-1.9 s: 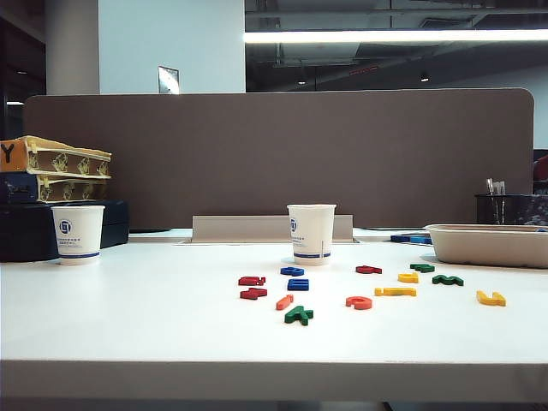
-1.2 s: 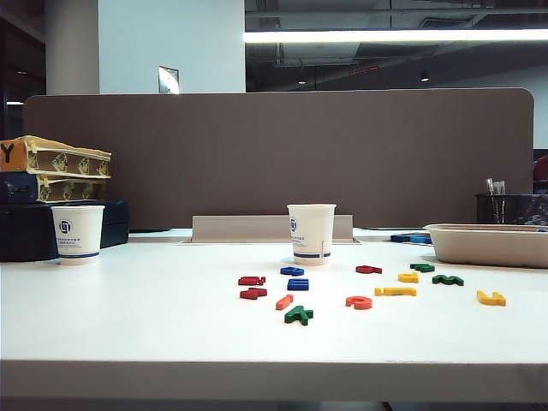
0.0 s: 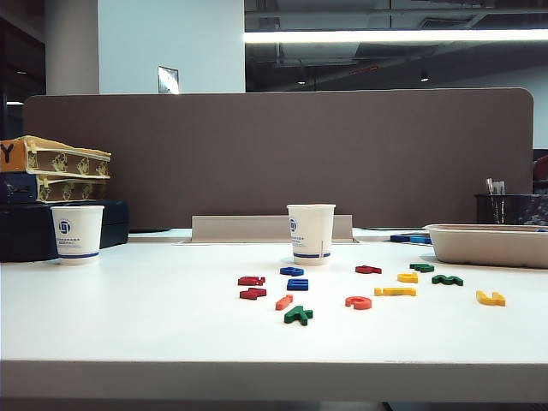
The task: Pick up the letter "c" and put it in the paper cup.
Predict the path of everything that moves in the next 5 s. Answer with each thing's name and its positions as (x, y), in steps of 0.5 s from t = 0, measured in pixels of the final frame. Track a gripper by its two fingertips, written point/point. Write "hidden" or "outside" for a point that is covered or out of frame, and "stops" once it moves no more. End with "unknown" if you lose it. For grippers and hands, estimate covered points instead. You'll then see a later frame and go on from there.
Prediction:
robot's left gripper: outside (31, 9)/(31, 9) (96, 50)/(99, 49) (109, 72)/(112, 72) (121, 125)/(124, 125) (138, 132)/(142, 132) (143, 171)/(148, 172) (155, 156)/(159, 157) (187, 155)/(191, 157) (187, 172)/(191, 174) (187, 172)/(191, 175)
robot's right gripper: outside outside (502, 51)/(511, 55) (457, 67)/(469, 74) (414, 106)/(425, 111) (397, 174)/(409, 176) (379, 205)/(395, 205) (372, 250)/(387, 249) (371, 270)/(386, 268) (370, 286)/(386, 284) (372, 308)/(387, 304)

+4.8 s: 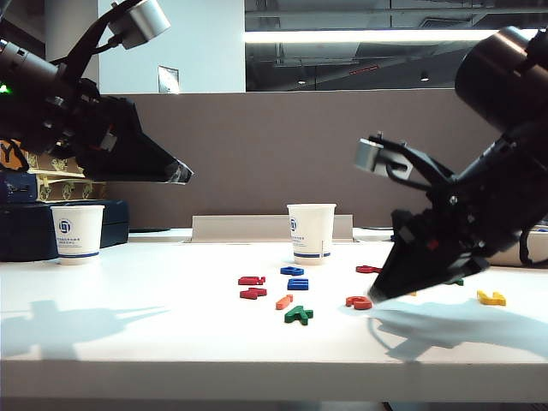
robot's right gripper: (370, 297)/(386, 294) (370, 304)/(385, 301) (365, 306)/(381, 303) (361, 306)/(376, 302) (353, 307)/(368, 303) (350, 304)/(365, 300) (343, 304)/(359, 300) (339, 306)/(356, 302) (336, 308)/(354, 303) (341, 308)/(355, 304) (342, 307)/(354, 304)

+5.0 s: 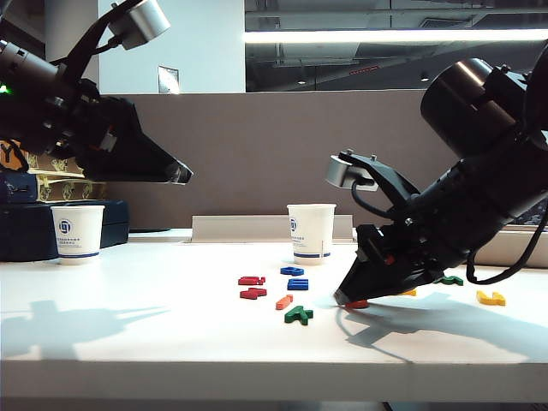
orange letter c: (355, 302) (355, 302) (354, 280) (333, 230) (317, 166) (331, 151) (321, 131) (312, 156) (314, 175) (319, 188) (318, 195)
robot's right gripper: (342, 307)/(354, 304) (342, 306)/(353, 303) (341, 287)/(353, 284) (318, 233)/(330, 232) (302, 165)/(314, 163) (320, 153)/(331, 150) (308, 128)/(318, 126) (301, 156)/(311, 153) (306, 173)/(316, 170) (310, 187)/(320, 184) (307, 194)/(317, 191)

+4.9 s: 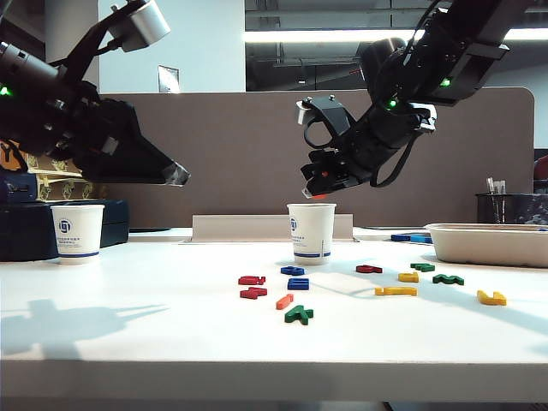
robot's left gripper: (184, 174)/(188, 177) (184, 174)/(188, 177) (184, 174)/(188, 177) (178, 142)/(182, 145) (127, 94)/(131, 96) (71, 47)/(75, 49) (11, 32)/(15, 32) outside outside outside outside
robot's right gripper: (307, 194)/(317, 192) (305, 193)/(315, 191) (302, 194)/(317, 191) (308, 159)/(322, 157) (324, 115)/(331, 114) (345, 62)/(345, 62) (378, 13)/(379, 13) outside outside outside outside

